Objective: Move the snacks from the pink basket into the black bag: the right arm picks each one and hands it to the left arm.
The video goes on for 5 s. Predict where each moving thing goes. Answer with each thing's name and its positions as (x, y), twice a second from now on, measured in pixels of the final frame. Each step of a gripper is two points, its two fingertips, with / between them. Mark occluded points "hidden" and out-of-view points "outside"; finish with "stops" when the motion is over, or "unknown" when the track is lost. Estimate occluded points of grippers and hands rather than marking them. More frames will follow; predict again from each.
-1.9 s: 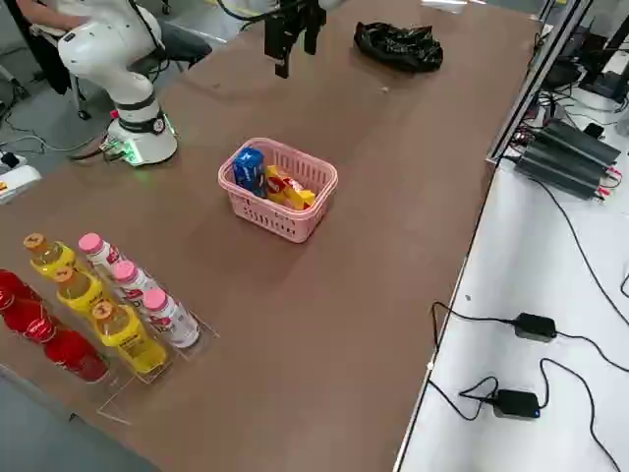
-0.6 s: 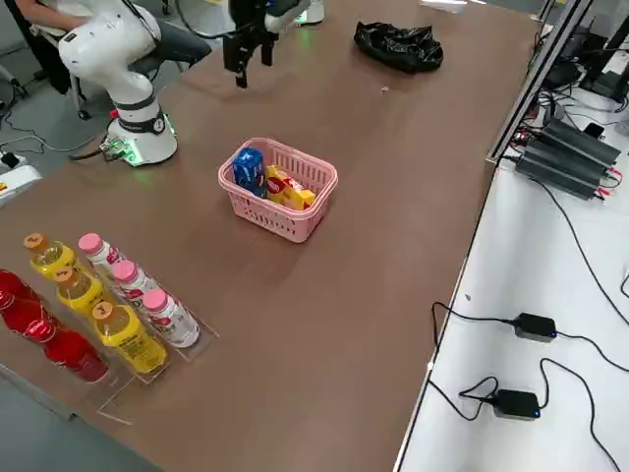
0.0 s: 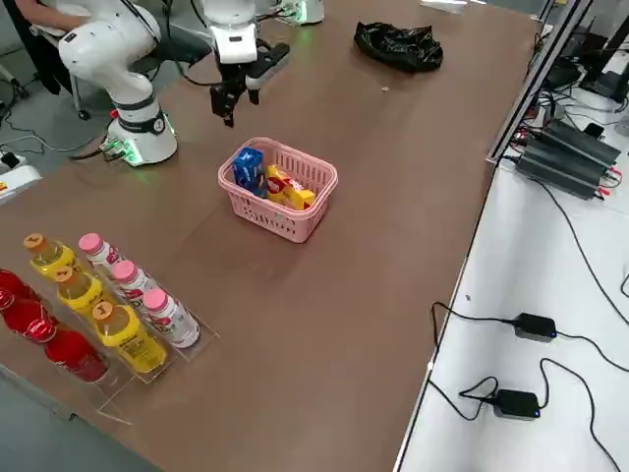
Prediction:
robot's right gripper: (231, 125)/(254, 105) (237, 145)/(258, 125) (246, 157)/(265, 136) (247, 164)/(265, 142) (243, 174)/(261, 152) (242, 174)/(261, 152) (241, 173)/(260, 151) (241, 170)/(260, 148) (241, 167)/(260, 145) (243, 167)/(262, 145) (247, 168)/(264, 146)

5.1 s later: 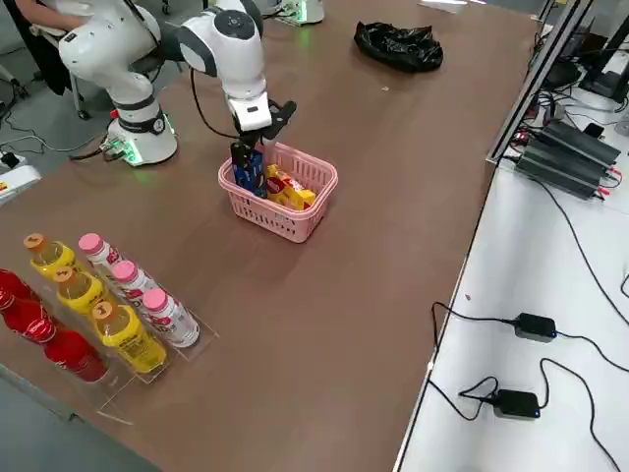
blue snack box: (250, 175) (250, 175) (251, 175) (251, 175) (251, 175) (251, 175) (251, 176) (250, 176) (250, 173) (250, 167) (251, 155)
robot's right gripper: (248, 169)/(265, 146) (247, 171)/(264, 149) (245, 175)/(262, 152) (245, 177)/(260, 155) (245, 178)/(260, 156) (246, 179)/(260, 158) (246, 182)/(259, 162) (248, 181)/(258, 165) (248, 179)/(257, 164) (249, 170)/(258, 155) (251, 156)/(259, 141)

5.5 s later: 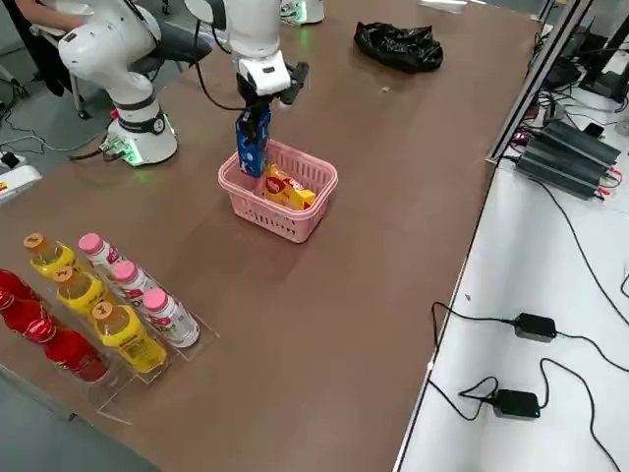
blue snack box: (253, 143) (279, 118) (306, 93) (330, 70) (353, 46) (375, 23) (394, 11) hidden hidden hidden hidden
robot's right gripper: (254, 140)/(262, 124) (261, 116)/(270, 99) (288, 97)/(298, 77) (314, 83)/(324, 64) (345, 57)/(355, 39) (364, 32)/(375, 14) (384, 13)/outside (388, 9)/outside (387, 2)/outside stops

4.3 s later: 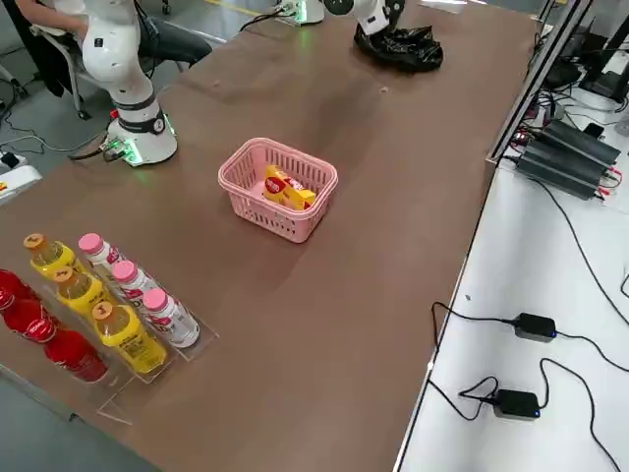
blue snack box: hidden hidden hidden hidden hidden (399, 7) (400, 14) (403, 26) (405, 38) stops
robot's left gripper: outside outside outside outside outside outside (425, 9)/(419, 2) (417, 31)/(411, 25) (427, 33)/(415, 22) outside outside
robot's right gripper: (387, 2)/outside (386, 3)/outside outside (384, 2)/outside (386, 2)/outside (384, 12)/outside (376, 63)/(384, 30) (339, 102)/(348, 72) (310, 117)/(321, 90) (302, 124)/(320, 99) (287, 130)/(317, 115)

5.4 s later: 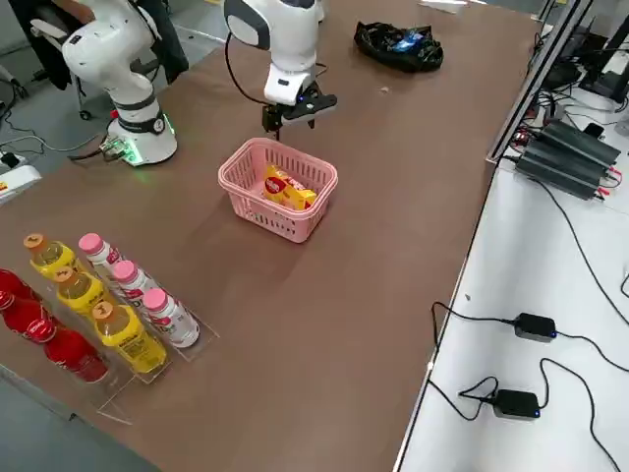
robot's right gripper: (278, 138)/(309, 127) (275, 146)/(307, 139) (269, 154)/(301, 147) (266, 165)/(298, 157) (267, 167)/(299, 160) (269, 167)/(301, 160) (266, 176)/(300, 171) (273, 179)/(306, 174) (280, 184)/(312, 178) (283, 190)/(314, 184) (284, 194)/(315, 188)

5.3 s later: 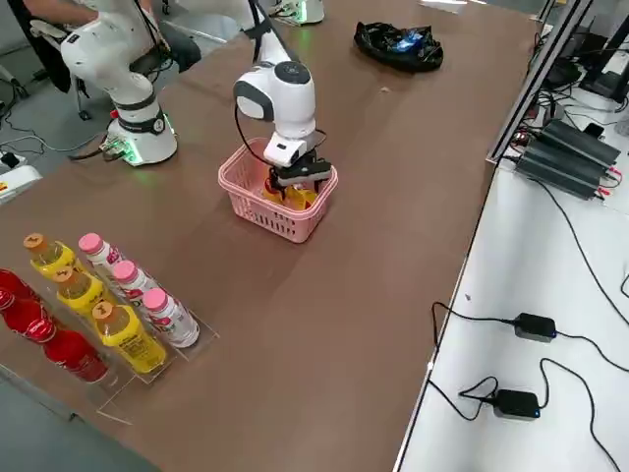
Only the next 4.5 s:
yellow snack pack: (289, 191) (289, 191) (289, 191) (289, 191) (290, 192) (286, 187) (279, 180) (277, 170) (291, 152) (305, 134)
robot's right gripper: (285, 197)/(315, 191) (287, 202)/(316, 196) (288, 205)/(313, 199) (291, 206)/(308, 202) (291, 207)/(303, 204) (289, 204)/(301, 201) (279, 193)/(292, 191) (274, 180)/(286, 179) (279, 163)/(292, 162) (295, 141)/(309, 142)

